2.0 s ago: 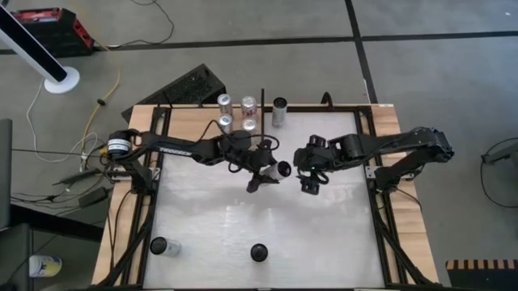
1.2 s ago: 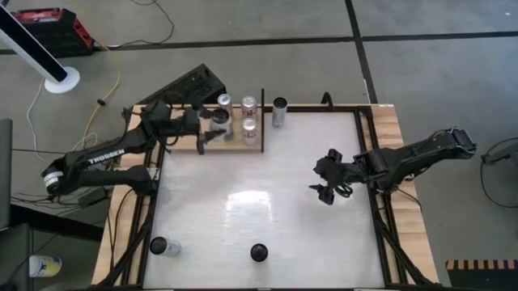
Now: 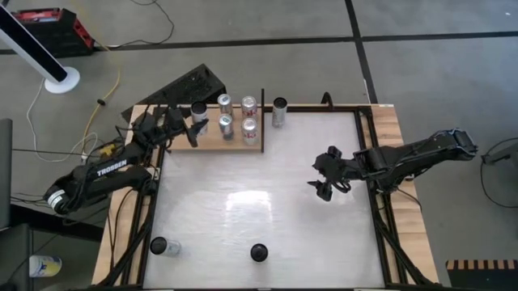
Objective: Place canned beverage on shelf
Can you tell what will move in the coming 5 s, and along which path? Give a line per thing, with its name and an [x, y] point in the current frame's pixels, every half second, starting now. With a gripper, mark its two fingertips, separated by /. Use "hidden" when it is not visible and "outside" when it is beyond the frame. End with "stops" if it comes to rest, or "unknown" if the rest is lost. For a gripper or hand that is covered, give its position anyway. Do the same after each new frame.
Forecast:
silver can with black lid: [200, 118] [199, 123] [197, 126] stops
robot's left gripper: [202, 108]/[208, 118] [201, 114]/[207, 123] [199, 117]/[206, 125] [198, 117]/[206, 125] [197, 116]/[205, 125] [196, 115]/[206, 125] [196, 113]/[205, 123] [186, 107]/[197, 117] [185, 103]/[195, 114] [187, 112]/[194, 124] [197, 133]/[201, 141]
robot's right gripper: [308, 183]/[313, 167] [305, 182]/[309, 166] [301, 182]/[305, 166] [294, 186]/[299, 170] [293, 187]/[297, 170] [293, 187]/[296, 170] [293, 187]/[297, 170] [293, 186]/[297, 169] [293, 186]/[297, 169] [293, 185]/[297, 168] [292, 181]/[297, 164]

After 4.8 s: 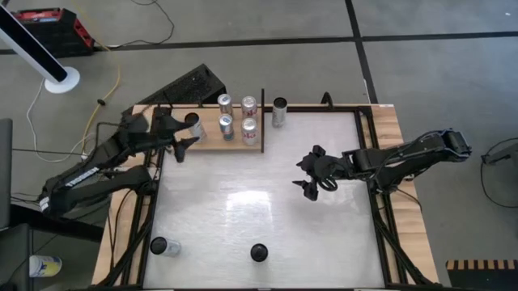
silver can with black lid: [196, 128] [196, 128] [198, 124] [200, 120] [201, 120] [201, 120] [202, 120] [204, 116] [206, 120] [212, 134] [216, 142]
robot's left gripper: [195, 125]/[200, 137] [193, 135]/[194, 136] [193, 132]/[193, 132] [194, 124]/[194, 124] [189, 124]/[189, 124] [192, 133]/[192, 133] [195, 129]/[195, 129] [198, 123]/[198, 123] [200, 135]/[200, 135] [198, 128]/[198, 128] [207, 143]/[207, 143]

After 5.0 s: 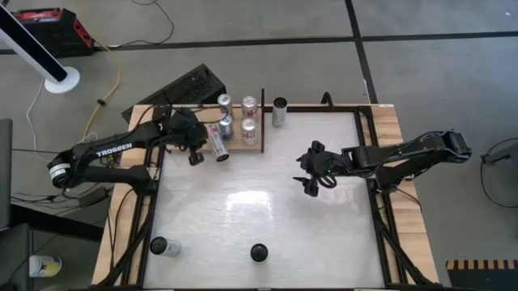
silver can with black lid: [216, 142] [215, 143] [215, 143] [214, 143] [214, 143] [214, 143] [214, 143] [214, 142] [217, 141] [215, 140] [209, 131]
robot's left gripper: [207, 143]/[207, 143] [213, 162]/[213, 162] [212, 159]/[212, 159] [215, 152]/[212, 161] [224, 145]/[217, 160] [224, 149]/[217, 163] [223, 149]/[213, 160] [222, 149]/[210, 159] [226, 148]/[214, 157] [224, 148]/[216, 156] [217, 140]/[216, 154]

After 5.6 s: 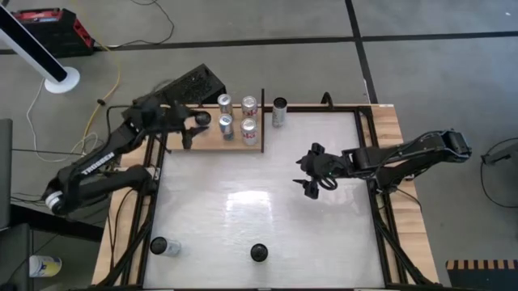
silver can with black lid: [202, 121] [204, 119] [205, 120] [204, 119] [204, 118] [204, 118] [204, 118] [205, 115] [207, 111] stops
robot's left gripper: [204, 112]/[208, 124] [205, 106]/[208, 115] [206, 107]/[209, 116] [204, 103]/[209, 115] [203, 88]/[208, 101] [201, 121]/[203, 128] [204, 129]/[204, 129] [207, 124]/[207, 124] [208, 123]/[208, 123] [207, 122]/[207, 122] [212, 120]/[212, 120]

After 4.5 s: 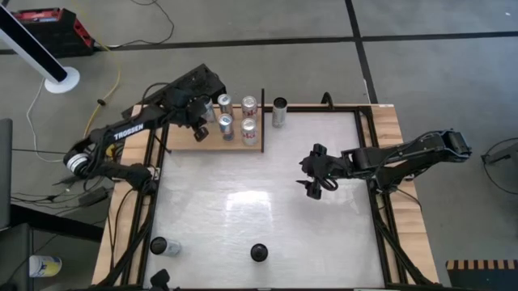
robot's left gripper: [207, 122]/[207, 122] [212, 120]/[212, 120] [212, 115]/[212, 115] [211, 113]/[211, 113] [213, 112]/[213, 112] [215, 123]/[215, 123] [225, 142]/[225, 142] [224, 142]/[225, 147] [222, 136]/[226, 151] stops
robot's right gripper: [297, 181]/[300, 164] [297, 181]/[300, 164] [297, 181]/[300, 164] [296, 181]/[300, 164] [297, 186]/[300, 168] [291, 161]/[298, 145] [281, 117]/[291, 105] [272, 106]/[283, 94] [275, 105]/[287, 94] stops

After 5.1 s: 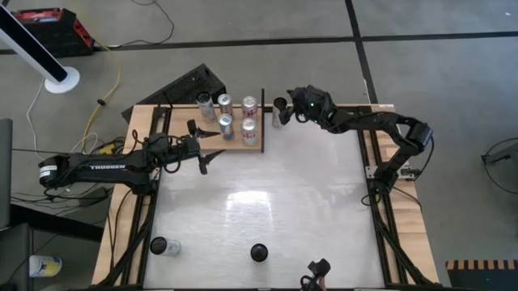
silver can with black lid: [279, 112] [279, 112] [279, 112] [279, 112] [282, 115] [278, 140] [258, 164] [246, 168] [246, 168] [245, 168] [234, 167]
robot's left gripper: [221, 134]/[225, 149] [221, 133]/[225, 148] [221, 133]/[225, 148] [221, 134]/[225, 149] [221, 133]/[225, 148] [223, 138]/[226, 153] [230, 160]/[227, 175] [244, 163]/[241, 178] [256, 165]/[252, 181] [255, 166]/[251, 178] [244, 164]/[240, 177]
robot's right gripper: [275, 103]/[287, 92] [275, 105]/[287, 95] [275, 110]/[286, 98] [273, 112]/[284, 100] [274, 109]/[282, 100] [277, 143]/[278, 130] [254, 169]/[251, 154] [244, 172]/[240, 158] [245, 172]/[241, 157] [246, 170]/[242, 156] [256, 162]/[254, 148]

